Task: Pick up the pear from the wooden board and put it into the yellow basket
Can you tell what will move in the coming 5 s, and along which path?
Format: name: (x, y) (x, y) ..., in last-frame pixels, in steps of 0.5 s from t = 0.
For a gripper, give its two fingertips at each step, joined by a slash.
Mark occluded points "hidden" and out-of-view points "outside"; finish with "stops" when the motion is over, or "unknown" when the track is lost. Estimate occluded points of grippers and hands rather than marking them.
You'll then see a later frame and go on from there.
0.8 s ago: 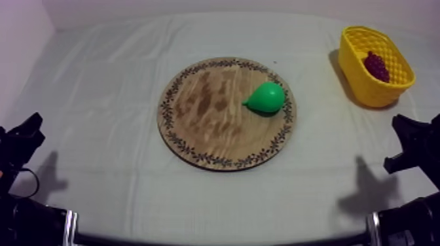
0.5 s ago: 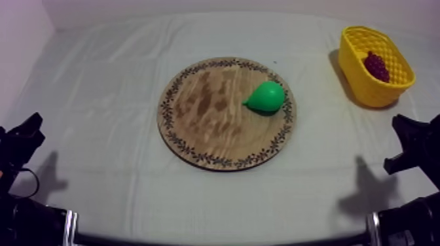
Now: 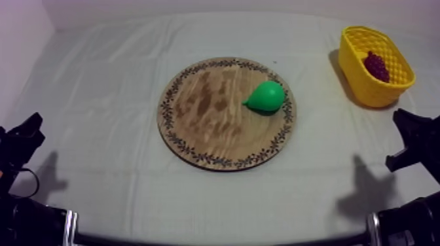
green toy pear: (266, 97) (266, 97) (266, 97) (266, 97) (266, 97) (266, 97) (266, 97) (267, 83) (268, 65) (269, 47) hidden
robot's right gripper: (399, 116)/(399, 116) (409, 63)/(409, 63) (362, 8)/(363, 5) (298, 25)/(298, 24) (278, 47)/(279, 46) (275, 68)/(282, 35) (270, 87)/(277, 50) (269, 106)/(275, 72) (269, 107)/(272, 84) (274, 62)/(284, 39) outside

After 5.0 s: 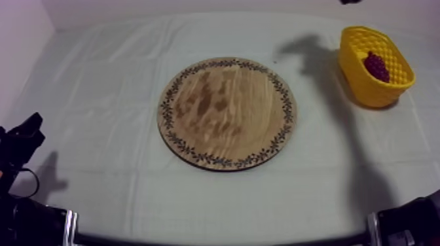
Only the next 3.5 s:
green toy pear: hidden (400, 33) (391, 51) (381, 68) (374, 82) stops
robot's right gripper: outside (387, 38)/(411, 36) (375, 61)/(401, 57) (380, 47)/(408, 43) (403, 64)/(430, 59) (403, 105)/(420, 99) (408, 116)/(410, 115) (411, 117)/(415, 117)

